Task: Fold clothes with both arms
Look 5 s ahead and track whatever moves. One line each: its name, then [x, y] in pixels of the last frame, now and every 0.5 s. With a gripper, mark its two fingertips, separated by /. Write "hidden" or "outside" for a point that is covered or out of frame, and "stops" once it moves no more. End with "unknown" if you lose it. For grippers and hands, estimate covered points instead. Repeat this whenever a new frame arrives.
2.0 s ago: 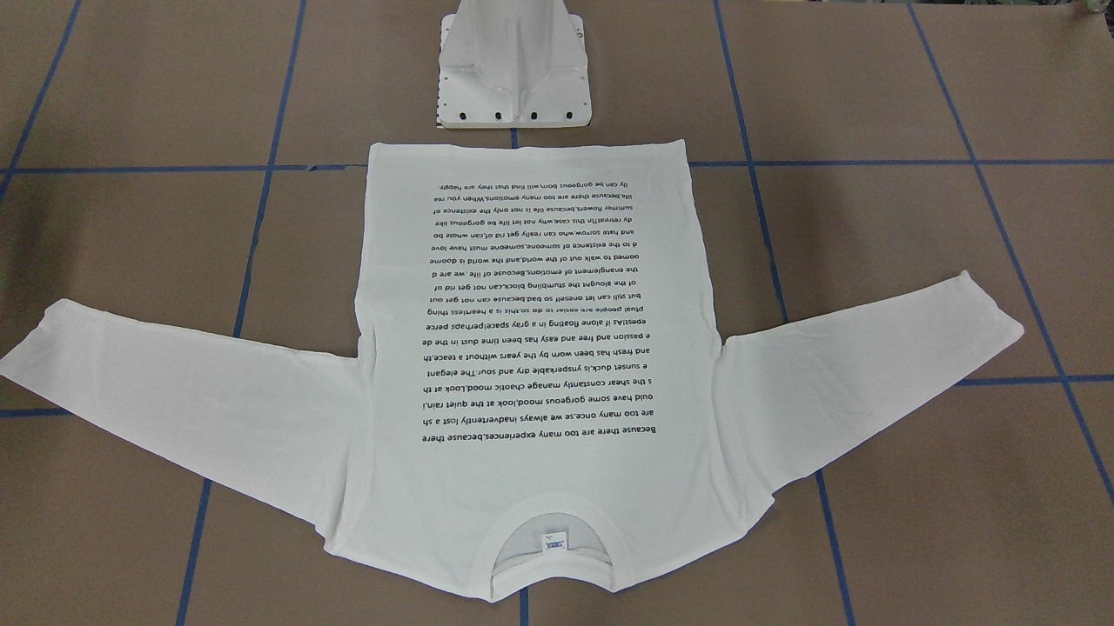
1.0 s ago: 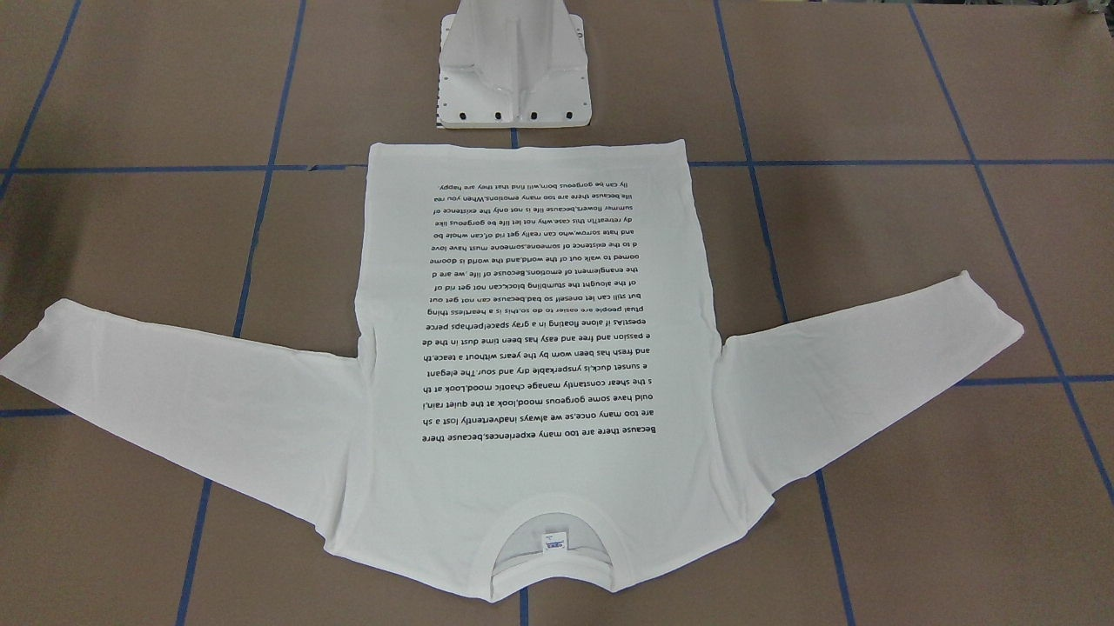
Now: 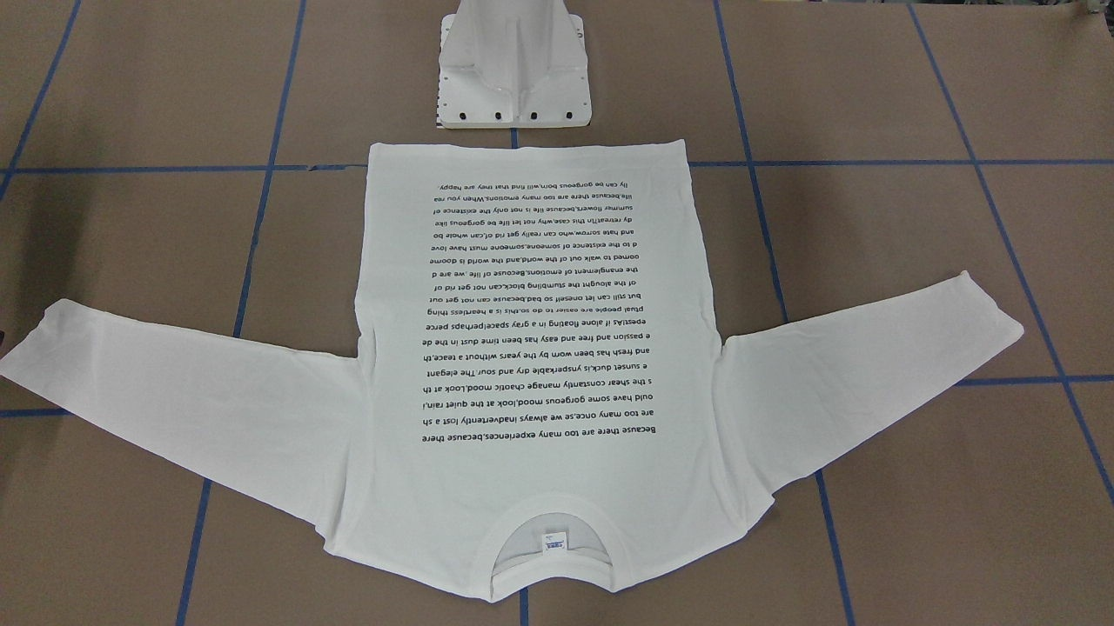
white long-sleeved printed shirt: [527, 376] [527, 376] [527, 376] [528, 376] [531, 376] [534, 376] [545, 375] [570, 374] [585, 374] stops
robot's left gripper: outside outside outside outside outside outside outside outside outside outside outside/[1099, 268]
robot's right gripper: [1, 344]/outside [31, 358]/outside [32, 366]/outside [24, 366]/[0, 366] [18, 366]/[17, 366] [72, 357]/[72, 357] [260, 362]/[259, 362] [502, 364]/[501, 363] [673, 332]/[672, 332] [710, 330]/[709, 330] [736, 337]/[703, 330]

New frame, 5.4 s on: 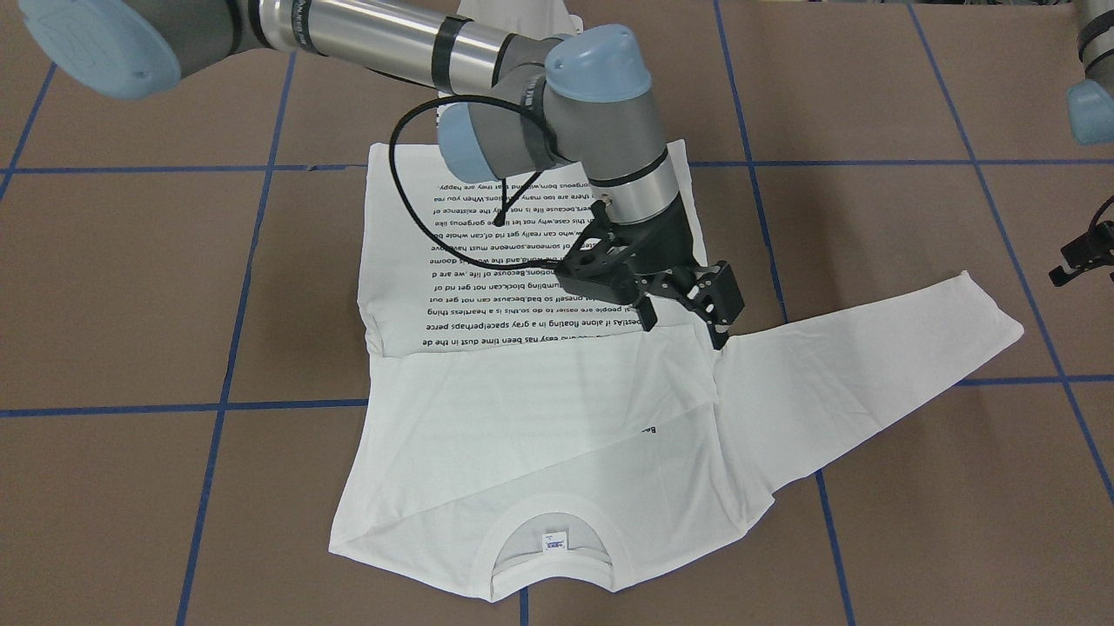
white long-sleeved printed shirt: [587, 374] [587, 374] [587, 374] [587, 374] [586, 374] [582, 375] [577, 375] [563, 374] [547, 371] stops
robot's left gripper: [1112, 283]/[1056, 281] [1081, 317]/[1031, 315] [1048, 324]/[1004, 319] [1031, 324]/[994, 319] [1013, 327]/[1000, 325] [982, 330]/[982, 330] [837, 322]/[836, 322] [570, 334]/[570, 334] [398, 340]/[398, 340] [377, 343]/[376, 343] [386, 346]/[357, 343]
robot's right gripper: [719, 346]/[656, 331] [500, 374]/[449, 350] [399, 353]/[354, 331] [394, 350]/[349, 329] [395, 349]/[350, 328] [377, 347]/[334, 326] [253, 353]/[206, 336] [176, 354]/[123, 342] [150, 349]/[97, 338] stops

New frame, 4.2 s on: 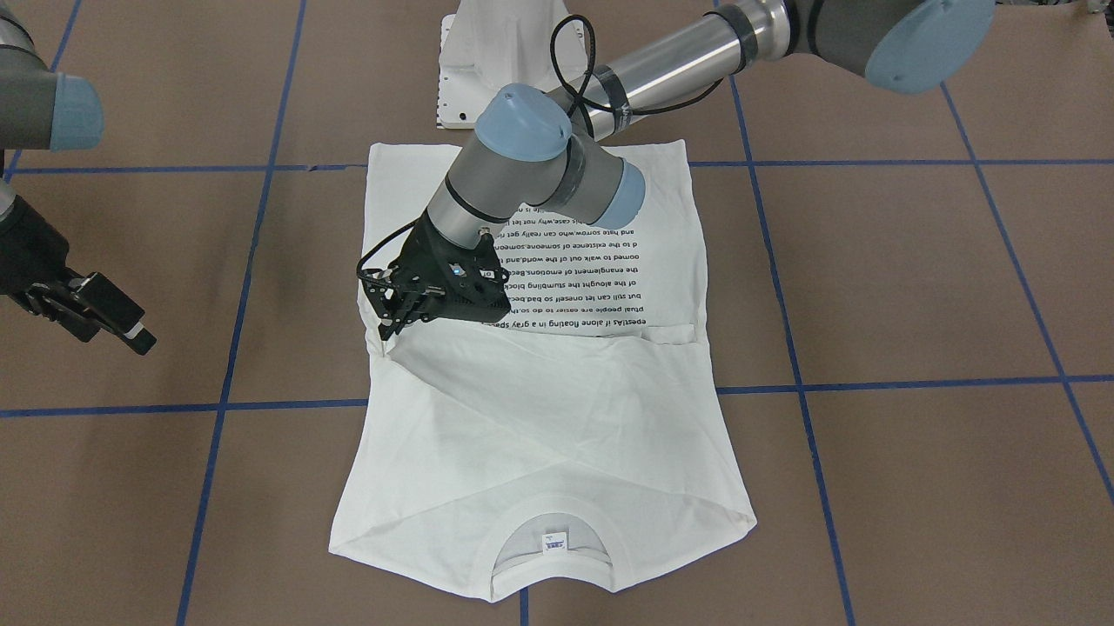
robot's left gripper: [381, 336]/[381, 336] [376, 347]/[374, 347] [405, 337]/[358, 331] [498, 293]/[452, 283] [580, 258]/[538, 246] [601, 258]/[560, 248] [603, 260]/[562, 250] [603, 260]/[562, 250] [603, 260]/[562, 249] [607, 258]/[567, 248] [640, 242]/[601, 237]
robot's right gripper: [146, 349]/[92, 338] [144, 351]/[91, 339] [172, 325]/[121, 315] [295, 236]/[252, 224] [367, 173]/[328, 158] [397, 157]/[361, 139] [398, 163]/[363, 144] [397, 162]/[364, 143] [391, 159]/[367, 145] [381, 150]/[381, 149] [382, 135]/[382, 135]

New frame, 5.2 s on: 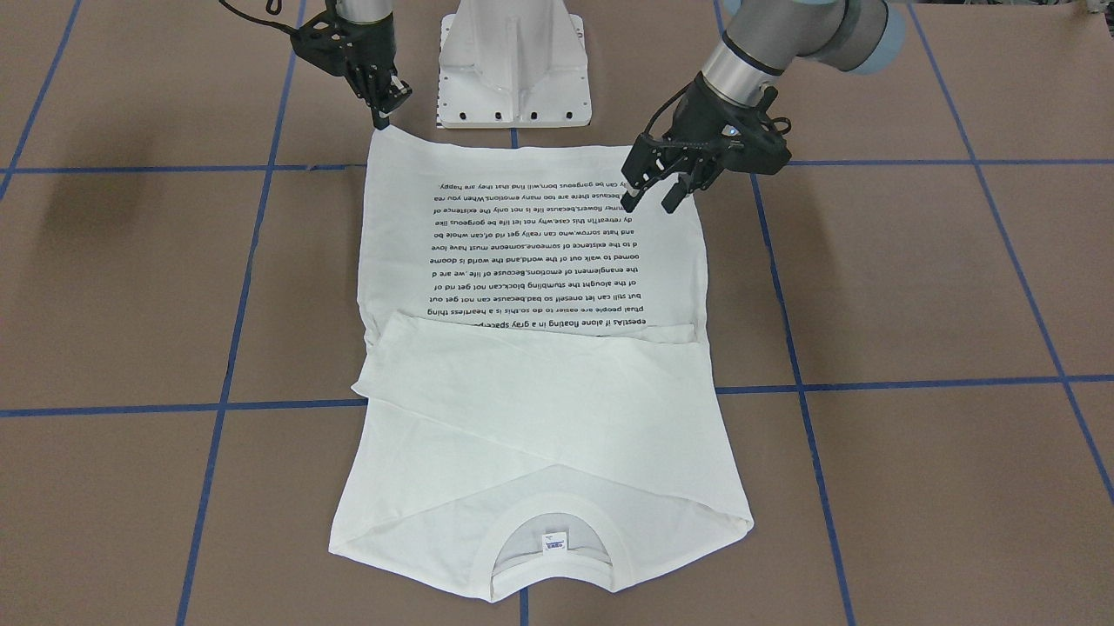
white long-sleeved printed shirt: [540, 369] [540, 369] [540, 369] [540, 369] [540, 369] [540, 368] [540, 368] [540, 367] [537, 355] [532, 347] [526, 339]
robot's left gripper: [663, 212]/[625, 211] [668, 159]/[633, 168] [685, 139]/[652, 152] [685, 133]/[654, 146] [684, 136]/[658, 147] [685, 140]/[661, 151] [687, 147]/[672, 154] [672, 135]/[671, 135] [651, 98]/[651, 98] [643, 81]/[642, 81] [632, 96]/[632, 96]
robot's right gripper: [382, 131]/[382, 131] [381, 129]/[381, 129] [379, 132]/[379, 132] [379, 133]/[378, 133] [379, 132]/[379, 132] [377, 132]/[377, 132] [377, 132]/[377, 132] [375, 133]/[375, 132] [365, 105]/[365, 104] [354, 87]/[354, 87] [365, 111]/[365, 111]

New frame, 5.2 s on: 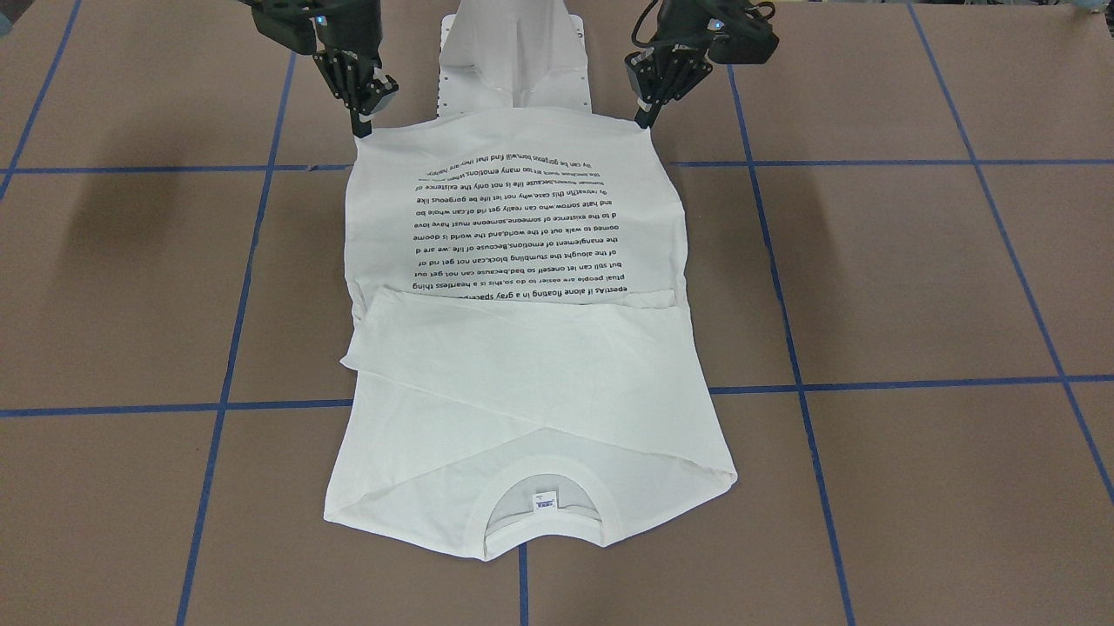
white long-sleeved printed shirt: [524, 336] [525, 384] [527, 408] [529, 417] [532, 420] [532, 421] [532, 421] stops
robot's left gripper: [643, 130]/[642, 130] [710, 271]/[710, 271] [742, 390]/[741, 390] [738, 463]/[738, 463] [740, 477]/[740, 477] [750, 481]/[738, 484] [766, 486]/[744, 490] stops
robot's right gripper: [363, 139]/[363, 139] [317, 253]/[316, 253] [292, 391]/[291, 391] [311, 464]/[310, 464] [321, 489]/[320, 488] [338, 502]/[314, 486] [343, 424]/[315, 405] [358, 348]/[331, 324] [364, 333]/[338, 309] [365, 326]/[342, 304] [350, 305]/[347, 303]

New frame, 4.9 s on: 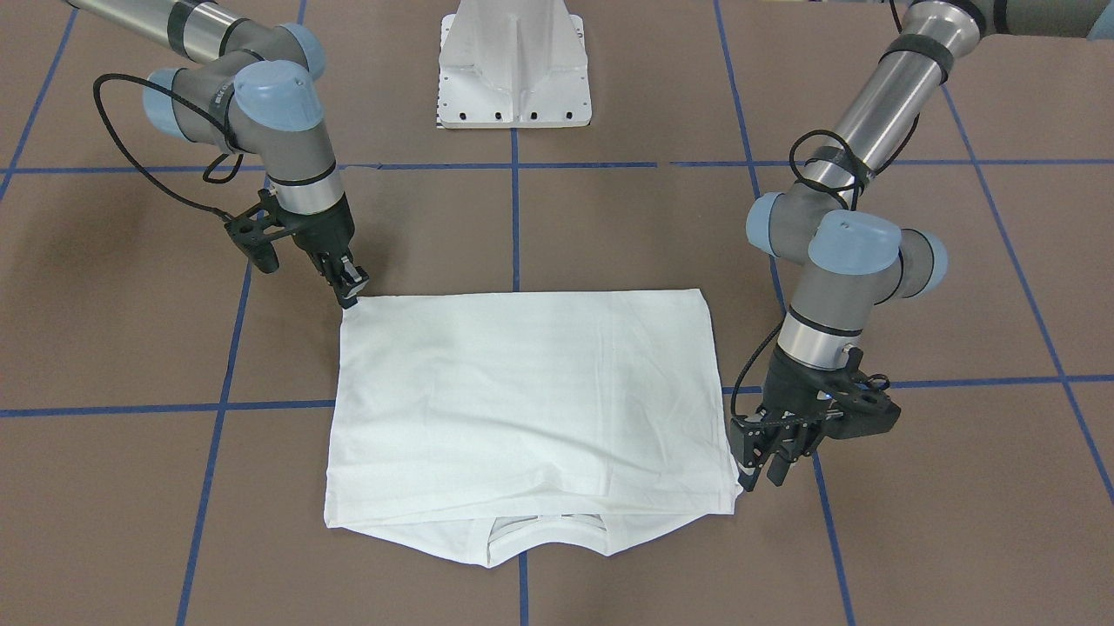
white long-sleeved printed shirt: [531, 421] [495, 370] [460, 319] [445, 287] [437, 260] [433, 246] [441, 249] [452, 255] [472, 274] [504, 311] [537, 349]
robot's left gripper: [773, 483]/[745, 487] [765, 482]/[738, 486] [692, 418]/[667, 420] [642, 319]/[619, 321] [629, 258]/[601, 268] [629, 236]/[601, 249] [617, 228]/[594, 238] [615, 253]/[614, 253] [656, 338]/[655, 338] [684, 466]/[682, 467] [689, 466]/[664, 473]
robot's right gripper: [353, 310]/[346, 304] [347, 247]/[347, 247] [357, 140]/[357, 140] [370, 65]/[370, 65] [384, 95]/[356, 79] [391, 212]/[346, 184] [377, 245]/[329, 218] [378, 245]/[329, 218] [380, 244]/[331, 217] [409, 232]/[360, 211] [442, 215]/[393, 197]

